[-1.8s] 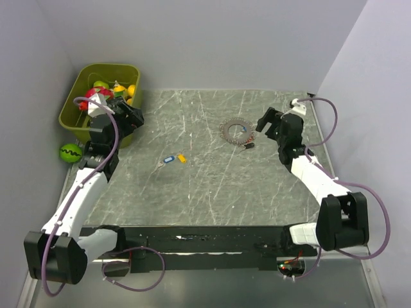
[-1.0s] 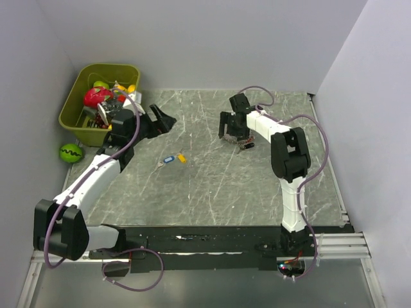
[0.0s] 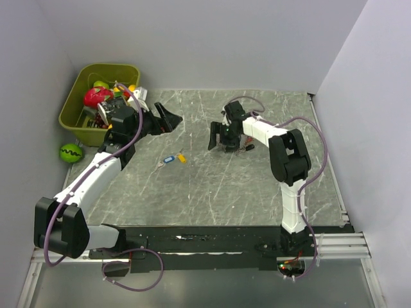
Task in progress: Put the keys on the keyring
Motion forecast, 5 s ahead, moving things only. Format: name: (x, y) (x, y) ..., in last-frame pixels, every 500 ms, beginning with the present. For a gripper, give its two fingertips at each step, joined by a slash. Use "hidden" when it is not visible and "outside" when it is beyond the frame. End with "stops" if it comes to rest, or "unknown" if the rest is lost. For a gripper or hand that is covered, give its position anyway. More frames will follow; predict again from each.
metal keyring disc with tagged keys: (234, 137) (227, 145) (227, 145) (226, 148) (223, 153) (222, 154) (221, 154) (219, 156) (216, 161) stops
robot's left gripper: (166, 120)/(181, 118) (167, 122)/(182, 120) (167, 122)/(182, 120) (169, 128)/(184, 126) (175, 135)/(189, 132) (192, 158)/(206, 153) (200, 155)/(211, 151) (207, 150)/(211, 149) (203, 145)/(216, 143) (185, 145)/(201, 143) (185, 159)/(199, 156)
robot's right gripper: (209, 150)/(225, 152) (208, 136)/(225, 137) (209, 143)/(226, 144) (209, 154)/(226, 154) (200, 146)/(217, 148) (226, 139)/(243, 143) (226, 153)/(239, 157) (227, 169)/(229, 170) (216, 171)/(227, 174) (214, 158)/(228, 160) (215, 159)/(228, 160)

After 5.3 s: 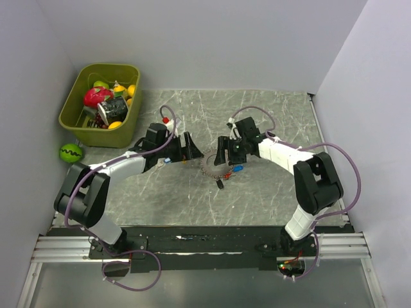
robot's left gripper: (190, 158)/(203, 156) (195, 162)/(208, 160) (197, 164)/(210, 161) (195, 157)/(209, 155) (186, 159)/(199, 157) (188, 159)/(197, 157) (195, 171)/(202, 169) (191, 167)/(199, 165) (187, 164)/(196, 161) stops
robot's right gripper: (215, 164)/(228, 164) (215, 167)/(230, 166) (218, 170)/(233, 169) (218, 165)/(233, 165) (211, 163)/(222, 161) (206, 164)/(216, 162) (210, 162)/(219, 160) (203, 166)/(211, 163) (203, 166)/(209, 164) (202, 168)/(206, 167) (202, 168)/(203, 167)

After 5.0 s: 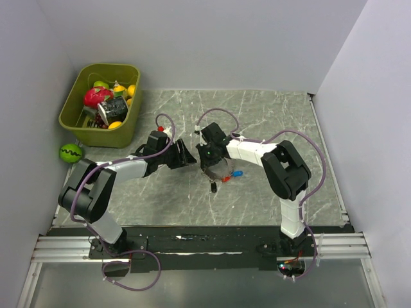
metal keyring disc with tagged keys: (217, 167) (221, 170) (204, 171) (200, 171) (203, 172) (204, 172) (205, 173) (207, 173) (205, 176) (205, 178) (206, 181)
robot's left gripper: (188, 164)/(196, 161) (186, 161)/(194, 158) (184, 142)/(193, 145) (191, 149)/(195, 157) (197, 156)/(198, 166) (203, 160)/(204, 165) (203, 160)/(204, 167) (204, 162)/(204, 163) (202, 164)/(202, 165) (201, 158)/(201, 169) (200, 155)/(201, 166)
robot's right gripper: (202, 168)/(203, 168) (206, 167)/(206, 167) (204, 157)/(204, 157) (201, 159)/(201, 159) (201, 162)/(201, 162) (201, 163)/(201, 163) (202, 161)/(202, 161) (202, 161)/(202, 161) (202, 163)/(202, 163) stops

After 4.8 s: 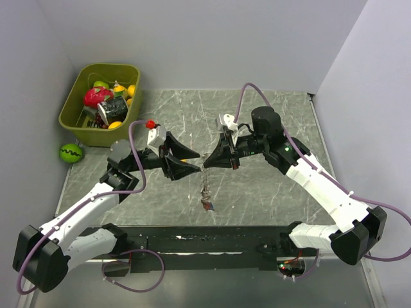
metal keyring disc with tagged keys: (205, 182) (207, 178) (208, 179) (209, 180) (214, 181) (219, 176) (215, 175) (213, 178) (212, 179) stops
robot's left gripper: (199, 155)/(200, 168) (202, 155)/(203, 162) (202, 155)/(203, 163) (202, 156)/(203, 166) (206, 160)/(206, 165) (208, 165)/(208, 165) (205, 163)/(205, 163) (204, 168)/(204, 168) stops
robot's right gripper: (204, 164)/(204, 164) (204, 164)/(204, 164) (204, 163)/(204, 163) (204, 163)/(204, 163) (204, 162)/(204, 162) (205, 161)/(205, 161) (208, 164)/(208, 148) (204, 158)/(204, 151) (204, 162)/(203, 158) (204, 163)/(204, 163) (204, 165)/(204, 165)

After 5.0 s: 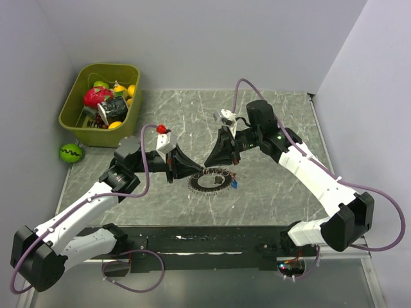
metal keyring disc with tagged keys: (211, 181) (202, 177) (203, 191) (204, 201) (204, 203) (204, 204) (201, 203) (199, 199) stops
robot's left gripper: (203, 169)/(203, 169) (202, 160)/(203, 166) (200, 152)/(203, 162) (196, 147)/(202, 158) (201, 164)/(207, 169) (200, 169)/(207, 174) (200, 169)/(207, 174) (200, 169)/(207, 174) (209, 185)/(210, 185) (218, 199)/(218, 199) (223, 178)/(223, 178)
robot's right gripper: (204, 164)/(204, 164) (203, 161)/(203, 161) (201, 159)/(201, 159) (209, 161)/(209, 161) (215, 185)/(220, 183) (220, 200)/(227, 200) (220, 205)/(220, 205) (218, 167)/(218, 167) (224, 158)/(224, 158) (232, 162)/(232, 162) (237, 162)/(237, 162)

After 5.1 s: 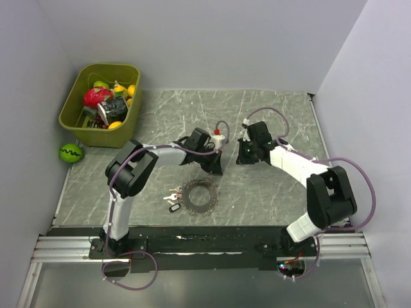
metal keyring disc with tagged keys: (199, 197) (199, 197) (198, 196) hidden (216, 178) stops
robot's left gripper: (222, 174)/(222, 174) (193, 144)/(201, 147) (169, 140)/(184, 139) (171, 143)/(185, 142) (177, 153)/(190, 151) (208, 144)/(209, 144) (210, 157)/(210, 157) (200, 172)/(200, 172) (192, 178)/(192, 178) (198, 187)/(198, 187) (204, 189)/(206, 189)
robot's right gripper: (238, 162)/(238, 162) (214, 185)/(214, 185) (206, 211)/(211, 205) (207, 202)/(208, 202) (222, 189)/(223, 189) (229, 190)/(233, 190) (237, 192)/(237, 192) (233, 174)/(233, 174) (217, 159)/(217, 159) (227, 168)/(229, 168) (229, 183)/(238, 183)

